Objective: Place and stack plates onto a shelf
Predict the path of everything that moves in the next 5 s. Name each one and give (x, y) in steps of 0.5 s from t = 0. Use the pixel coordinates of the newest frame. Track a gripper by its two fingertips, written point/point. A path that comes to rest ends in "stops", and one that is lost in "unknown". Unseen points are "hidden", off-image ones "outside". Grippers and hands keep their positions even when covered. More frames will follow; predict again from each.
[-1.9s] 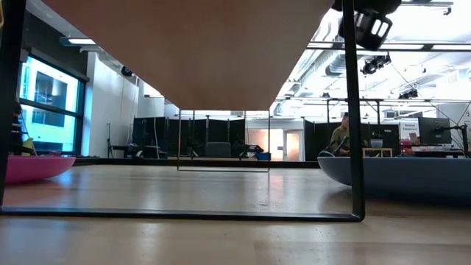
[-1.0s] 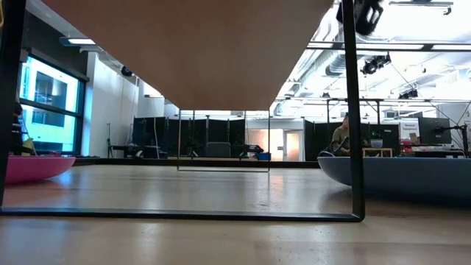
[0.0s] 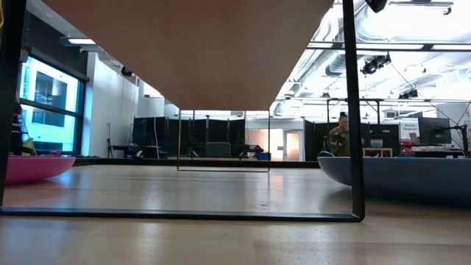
pale green plate: hidden hidden hidden hidden hidden (367, 142) (369, 98) (335, 55) (288, 37) hidden hidden
robot's right gripper: outside (351, 65)/(351, 65) (389, 146)/(399, 149) (389, 164)/(403, 163) (395, 173)/(402, 172) (391, 148)/(392, 148) (384, 79)/(384, 79) (379, 53)/(379, 53) (302, 50)/(302, 50) (262, 63)/(262, 63) (259, 69)/(259, 69)

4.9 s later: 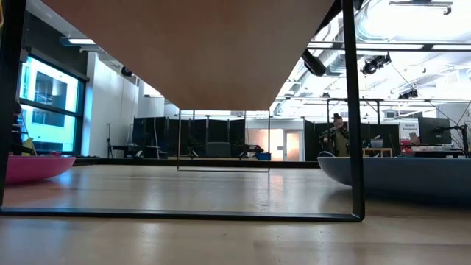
blue plate: (418, 178) (418, 178) (418, 178) (418, 178) (418, 178) (418, 178) (418, 178) (418, 178) (418, 172) (419, 166) (419, 160)
robot's right gripper: (259, 69)/(259, 69) (267, 76)/(267, 76) (263, 69)/(267, 74) (279, 28)/(288, 41) outside/(331, 13) outside/(331, 2) (387, 75)/(396, 90) (459, 139)/(470, 144) (466, 157)/outside outside (467, 137)/(467, 137)

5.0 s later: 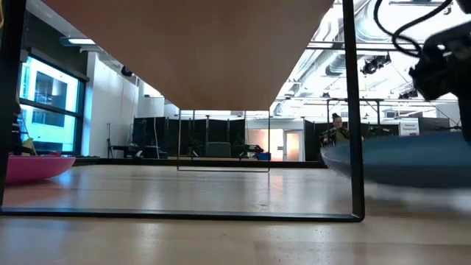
robot's left gripper: outside outside outside outside outside outside outside outside outside outside (93, 69)/(99, 60)
robot's right gripper: (467, 137)/(467, 137) (415, 19)/(415, 19) outside (289, 2)/(289, 2) outside outside/(298, 10) (371, 16)/(381, 30) (363, 26)/(364, 44) outside outside/(331, 4) outside/(326, 13)

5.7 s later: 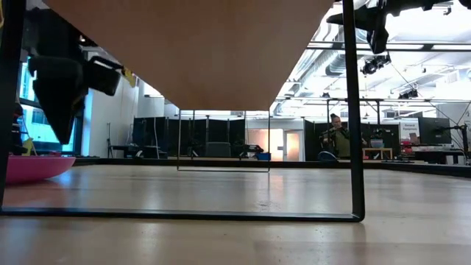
pink plate: (18, 169) (18, 169) (26, 170) (59, 160) (87, 108) hidden hidden hidden hidden hidden hidden
robot's left gripper: (73, 130)/(72, 126) (67, 148)/(62, 147) (70, 151)/(69, 150) (55, 141)/(55, 141) (73, 79)/(73, 79) (107, 19)/(107, 19) outside outside outside outside outside
robot's right gripper: (327, 3)/(327, 18) (327, 4)/(327, 20) (327, 5)/(327, 21) (327, 5)/(327, 21) (327, 5)/(327, 21) (328, 5)/(328, 21) (328, 5)/(328, 21) (328, 5)/(328, 21) (331, 14)/(331, 30) (332, 15)/(333, 32) outside/(327, 6)

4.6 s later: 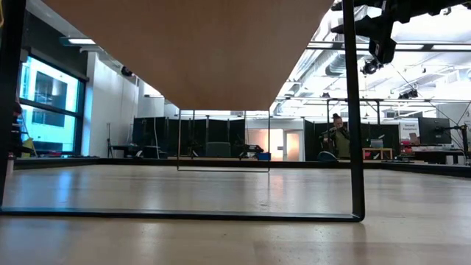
robot's left gripper: outside outside outside outside (197, 1)/(197, 1) outside outside outside stops
robot's right gripper: (332, 12)/(332, 29) outside/(327, 5) outside/(327, 7) outside/(327, 9) outside/(327, 13) outside/(327, 13) outside outside/(364, 15) outside outside outside

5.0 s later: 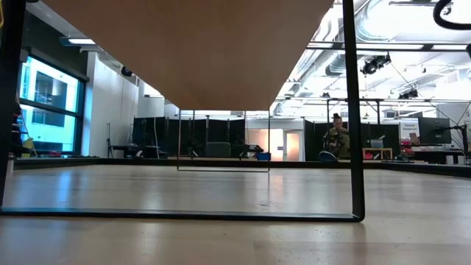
robot's right gripper: outside outside outside outside outside outside outside outside outside outside (327, 1)/(327, 1)

